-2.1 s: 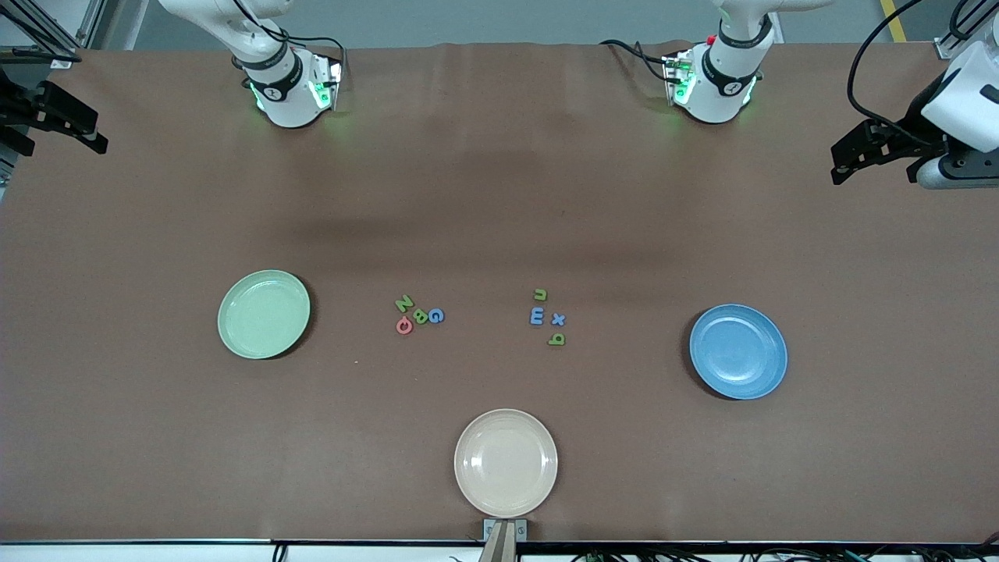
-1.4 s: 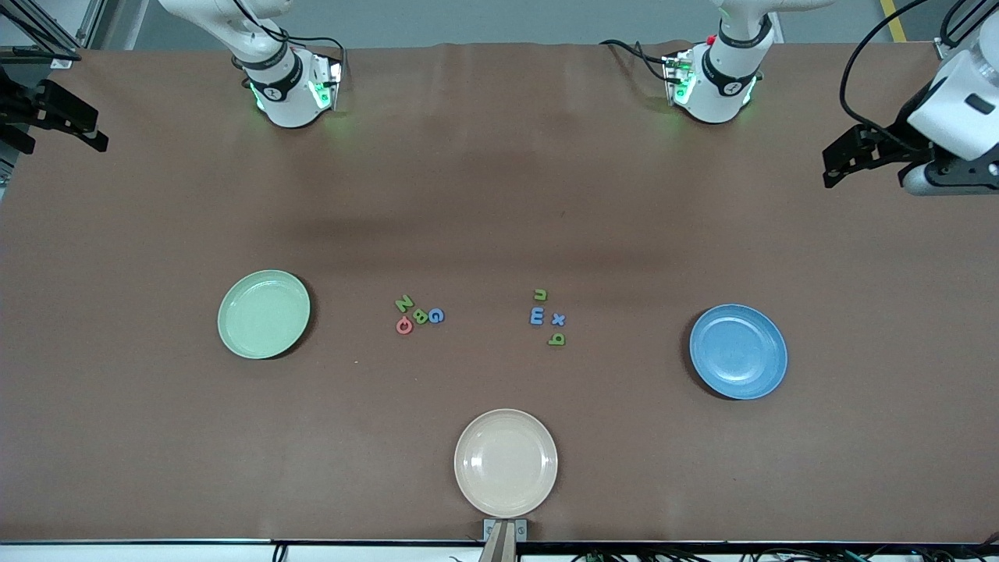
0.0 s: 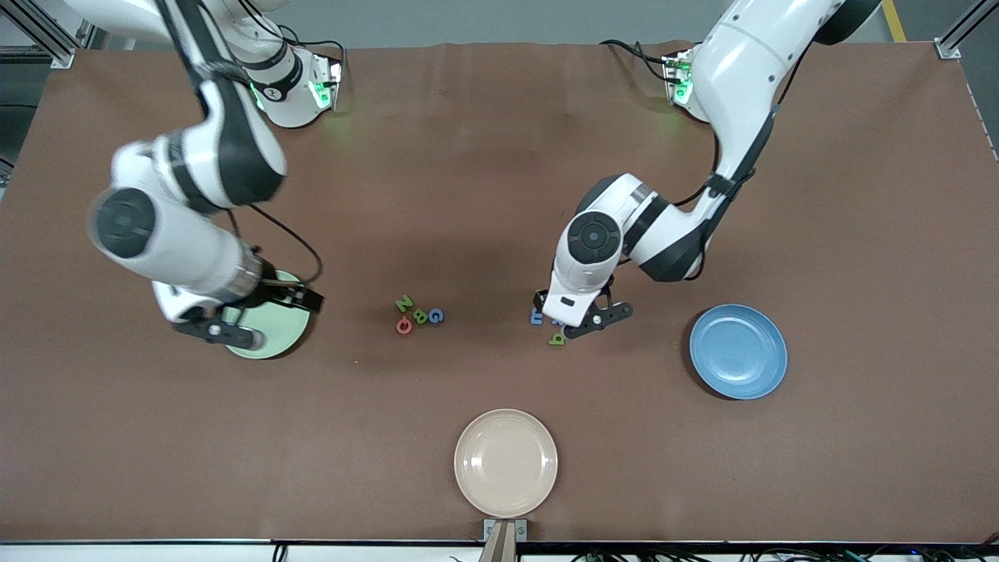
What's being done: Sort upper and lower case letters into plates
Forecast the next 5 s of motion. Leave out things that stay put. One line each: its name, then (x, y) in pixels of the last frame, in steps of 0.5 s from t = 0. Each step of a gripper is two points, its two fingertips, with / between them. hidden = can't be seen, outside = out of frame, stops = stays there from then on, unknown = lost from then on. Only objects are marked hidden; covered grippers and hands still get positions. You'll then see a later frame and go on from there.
red letter Q: (404, 326) hidden hidden hidden hidden hidden (397, 331) hidden hidden hidden (272, 290)
blue letter x: (559, 320) hidden hidden hidden hidden hidden hidden hidden hidden hidden (757, 337)
robot's left gripper: (551, 307)/(590, 292) (547, 329)/(578, 317) (547, 329)/(574, 319) (548, 327)/(572, 319) (551, 326)/(569, 320) (580, 338)/(593, 333) (687, 361)/(699, 357) (730, 354)/(742, 351) (678, 356)/(718, 343) (592, 352)/(629, 332) (567, 368)/(592, 337)
robot's right gripper: (269, 296)/(315, 307) (354, 315)/(395, 326) (373, 323)/(408, 333) (389, 322)/(415, 329) (394, 323)/(416, 330) (399, 322)/(417, 328) (385, 329)/(400, 333) (306, 329)/(322, 332) (259, 302)/(275, 303) (259, 290)/(274, 292) (263, 289)/(282, 290)

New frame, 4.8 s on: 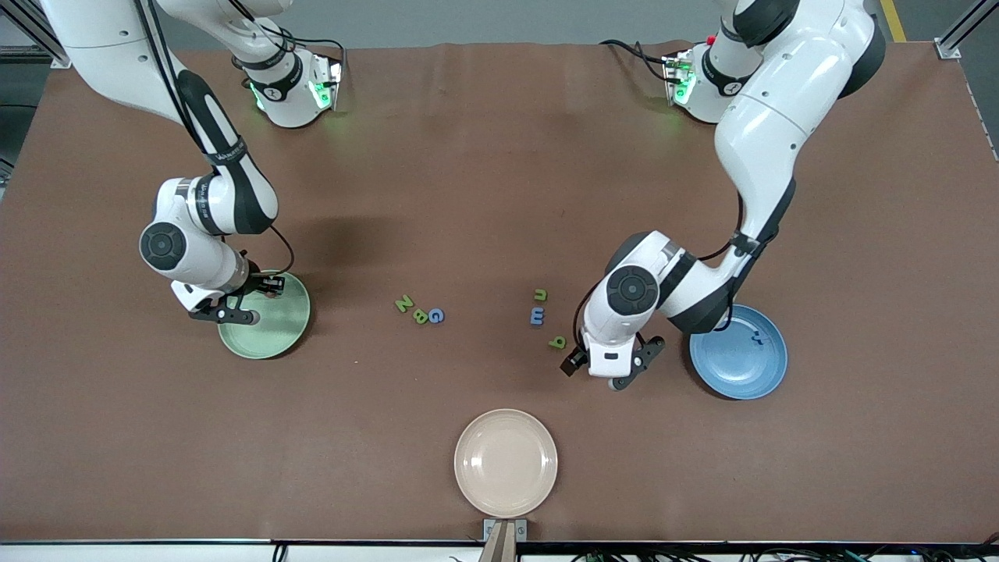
green letter p: (557, 342) (557, 342) hidden hidden hidden hidden hidden hidden (738, 354) stops
robot's left gripper: (573, 367)/(602, 338) (559, 362)/(575, 335) (555, 358)/(570, 332) (552, 354)/(564, 332) (561, 355)/(566, 344) (660, 366)/(668, 358) (731, 358)/(744, 349) (671, 358)/(705, 333) (551, 327)/(588, 308) (517, 323)/(543, 314) (523, 325)/(545, 319)
robot's right gripper: (266, 288)/(281, 289) (252, 298)/(290, 301) (288, 310)/(329, 317) (341, 312)/(378, 323) (371, 304)/(404, 321) (378, 301)/(408, 319) (379, 298)/(407, 318) (396, 294)/(417, 311) (400, 299)/(412, 309) (348, 307)/(360, 315) (281, 306)/(295, 312)

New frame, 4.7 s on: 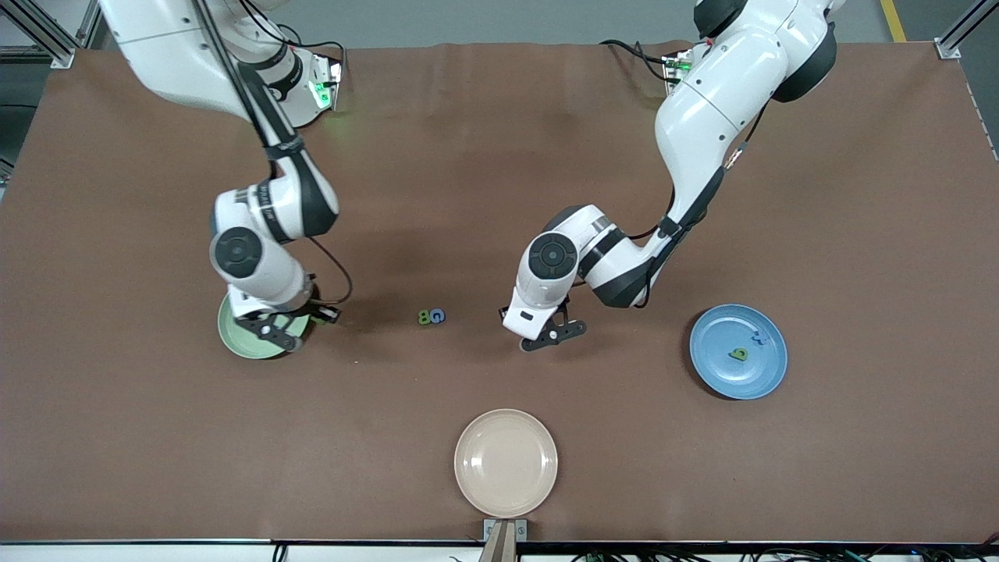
robot's left gripper: (518, 322)/(539, 315) (524, 325)/(546, 320) (523, 322)/(544, 317) (528, 323)/(541, 320) (590, 358)/(602, 353) (694, 357)/(707, 355) (729, 349)/(757, 344) (644, 338)/(684, 324) (556, 306)/(589, 288) (523, 294)/(547, 278) (530, 306)/(551, 293)
robot's right gripper: (315, 310)/(329, 317) (289, 300)/(302, 306) (291, 299)/(304, 304) (287, 300)/(301, 306) (276, 299)/(312, 314) (341, 306)/(375, 325) (372, 315)/(404, 337) (398, 305)/(425, 332) (411, 300)/(431, 327) (417, 308)/(428, 323) (415, 310)/(423, 322)

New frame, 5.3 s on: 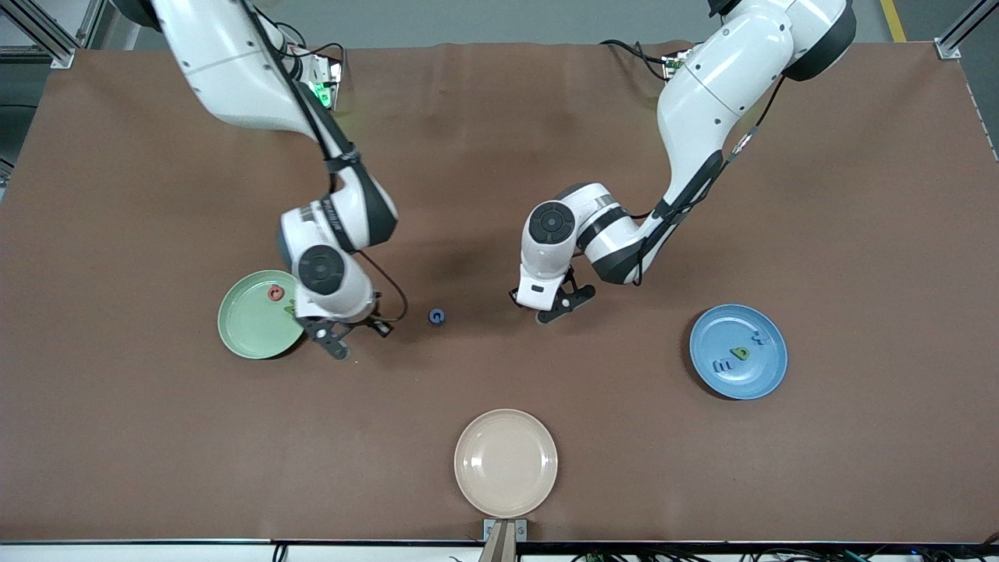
robot's left gripper: (528, 303)/(548, 292) (531, 301)/(544, 294) (534, 306)/(545, 299) (610, 353)/(623, 347) (703, 366)/(718, 363) (730, 364)/(761, 357) (774, 370)/(829, 365) (846, 310)/(916, 308) (860, 238)/(936, 238) (863, 187)/(936, 184) (857, 188)/(930, 186)
robot's right gripper: (370, 314)/(381, 324) (265, 311)/(279, 317) (241, 309)/(255, 313) (245, 309)/(259, 313) (242, 307)/(258, 312) (239, 305)/(275, 316) (326, 304)/(360, 321) (388, 306)/(417, 329) (415, 306)/(442, 331) (424, 305)/(445, 325) (430, 310)/(440, 320)

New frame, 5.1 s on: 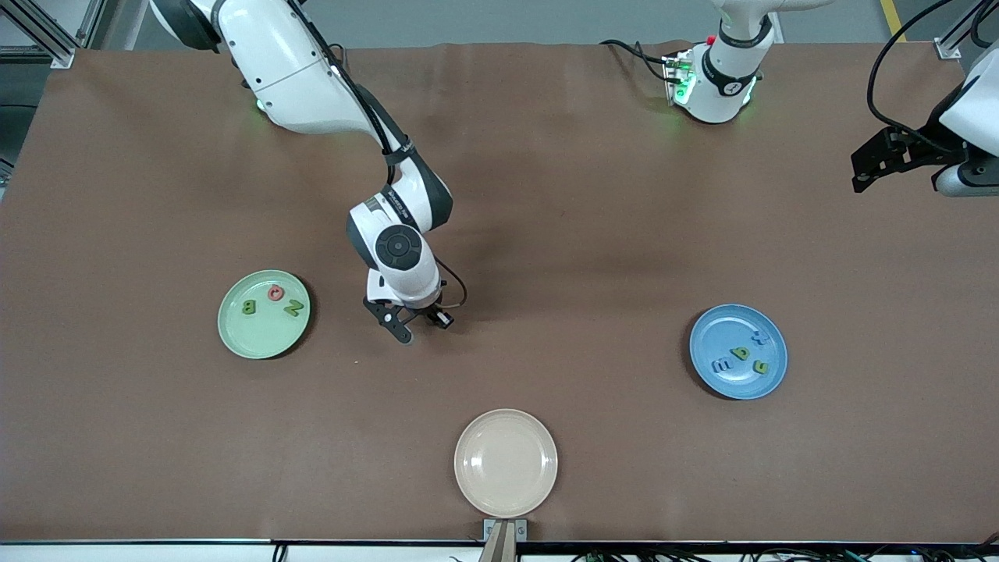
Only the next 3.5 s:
robot's left gripper: (857, 188)/(930, 186) (857, 188)/(930, 186) (856, 188)/(929, 186) (856, 187)/(929, 186) (842, 183)/(911, 183) (832, 181)/(899, 180) stops
robot's right gripper: (429, 310)/(439, 320) (359, 321)/(372, 329) (265, 321)/(279, 326) (252, 322)/(266, 325) (258, 319)/(272, 322) (241, 319)/(279, 327) (192, 322)/(236, 322) (107, 296)/(161, 296)

